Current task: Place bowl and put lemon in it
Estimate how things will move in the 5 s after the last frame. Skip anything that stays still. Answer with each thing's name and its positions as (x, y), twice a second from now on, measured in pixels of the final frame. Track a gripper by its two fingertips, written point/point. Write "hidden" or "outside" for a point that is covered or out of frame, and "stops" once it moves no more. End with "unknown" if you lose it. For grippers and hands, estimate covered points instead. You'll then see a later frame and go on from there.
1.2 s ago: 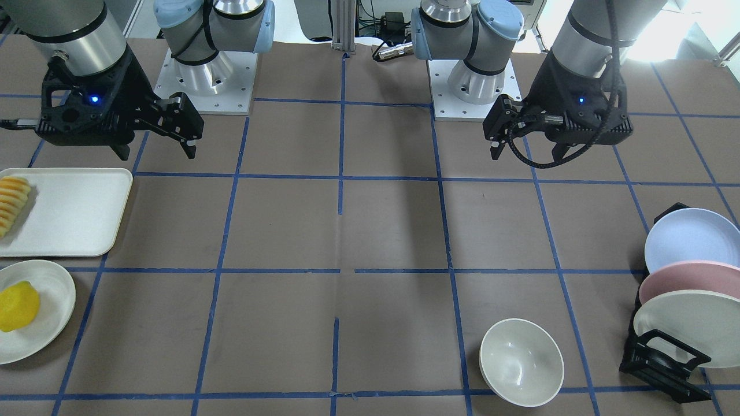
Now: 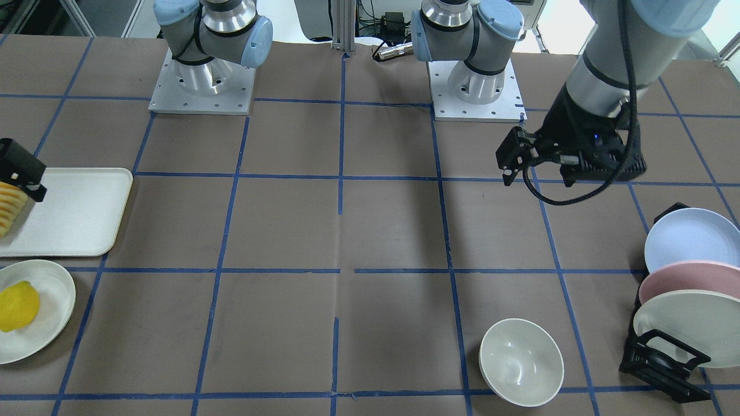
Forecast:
white bowl: (521, 363) (521, 363) (521, 363) (515, 359) (502, 352) (488, 344) (405, 300) (350, 272) stops
yellow lemon: (16, 306) (16, 306) (16, 306) hidden hidden hidden hidden (98, 245) (174, 253) (244, 265) (309, 277)
robot's left gripper: (563, 184)/(508, 183) (589, 287)/(539, 285) (588, 342)/(541, 338) (577, 363)/(537, 359) (555, 365)/(554, 365) (520, 346)/(520, 346) (417, 290)/(417, 290) (383, 271)/(383, 271) (378, 274)/(365, 275) (418, 258)/(373, 260) (503, 221)/(452, 218)
robot's right gripper: (45, 199)/outside outside (31, 297)/outside (42, 303)/(1, 309) (35, 302)/(4, 307) (15, 278)/outside (43, 247)/(5, 251) (133, 239)/(96, 241) (204, 246)/(169, 245) (269, 261)/(235, 260) (329, 272)/(297, 271)

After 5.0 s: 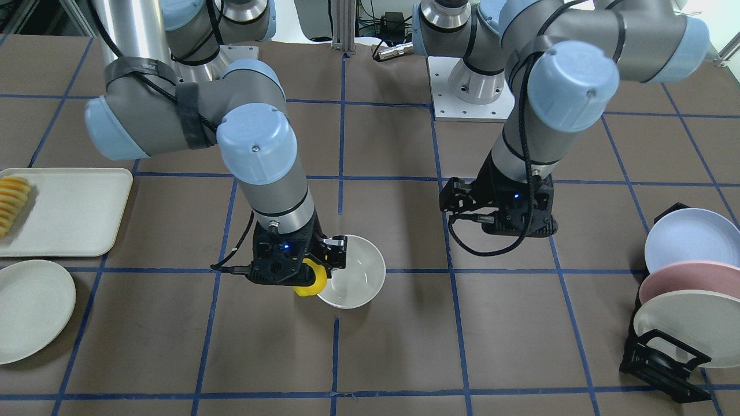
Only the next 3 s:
yellow lemon: (309, 277) (327, 278) (345, 279) stops
robot's left gripper: (502, 222)/(451, 220) (528, 172)/(472, 167) (541, 168)/(486, 164) stops
robot's right gripper: (327, 272)/(295, 270) (355, 271)/(325, 271) (360, 274)/(332, 275) (363, 279)/(333, 281) (371, 255)/(326, 258) (330, 206)/(277, 207) (240, 157)/(181, 156)

